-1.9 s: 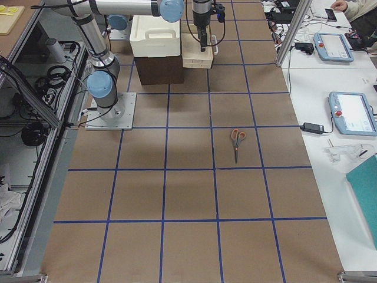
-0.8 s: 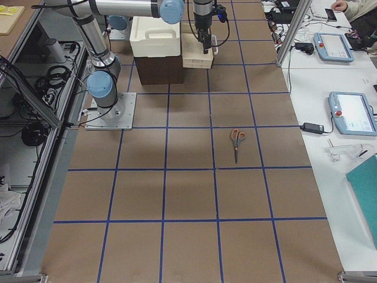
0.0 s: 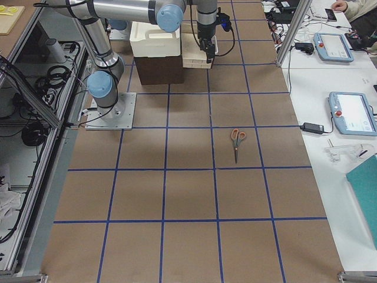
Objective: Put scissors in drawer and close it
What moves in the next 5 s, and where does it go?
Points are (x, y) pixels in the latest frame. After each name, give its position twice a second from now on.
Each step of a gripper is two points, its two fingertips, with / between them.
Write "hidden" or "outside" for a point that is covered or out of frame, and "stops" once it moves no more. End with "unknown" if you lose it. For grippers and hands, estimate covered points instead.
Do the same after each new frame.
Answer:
robot's right gripper: (203, 50)/(209, 62) (202, 52)/(209, 64) (208, 56)/(215, 67) (215, 77)/(224, 89) (224, 105)/(238, 114) (224, 124)/(240, 131) (228, 134)/(245, 137) (229, 138)/(246, 140) (229, 142)/(245, 142) (228, 143)/(244, 144) (227, 144)/(242, 145)

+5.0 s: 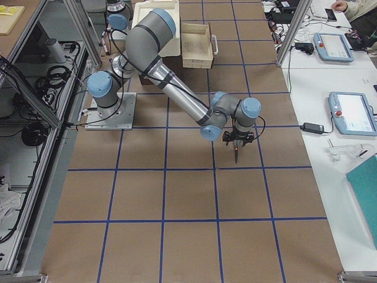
orange-handled scissors: (237, 142) (237, 142) (236, 142) (236, 133) (232, 111) (221, 83) (210, 55) (202, 38) (197, 38) (194, 42) (193, 45)
robot's right gripper: (227, 144)/(242, 145) (227, 145)/(241, 145) (230, 146)/(236, 146) (232, 139)/(239, 138) (230, 110)/(237, 110) (221, 74)/(228, 74) (207, 47)/(213, 47) (196, 40)/(202, 40) (192, 41)/(198, 41) (190, 39)/(196, 40) (189, 37)/(200, 38)

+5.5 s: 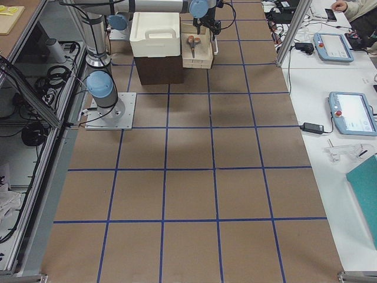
robot's left gripper: outside outside outside outside outside outside (217, 3)/(218, 10) (229, 20)/(231, 28) (230, 33)/(232, 41) (220, 42)/(222, 50) (212, 40)/(213, 48)
robot's right gripper: (200, 34)/(213, 40) (209, 37)/(217, 46) (209, 32)/(214, 42) (207, 33)/(212, 43) (207, 33)/(208, 44) (207, 31)/(208, 42) (206, 27)/(206, 39) (205, 27)/(206, 39) (205, 30)/(206, 42) stops

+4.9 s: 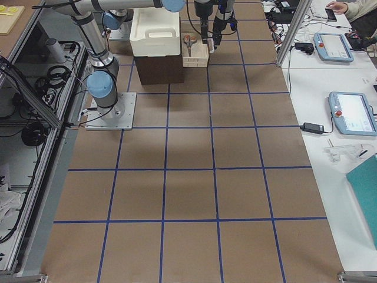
wooden drawer with white handle: (193, 45) (186, 45) (179, 44) (173, 44) (170, 44) stops
robot's left gripper: (212, 40)/(214, 49) (204, 40)/(206, 48) (196, 39)/(198, 48) (189, 38)/(191, 47) (184, 38)/(184, 47) (192, 35)/(192, 43) (204, 11)/(204, 18) outside/(201, 3) outside stops

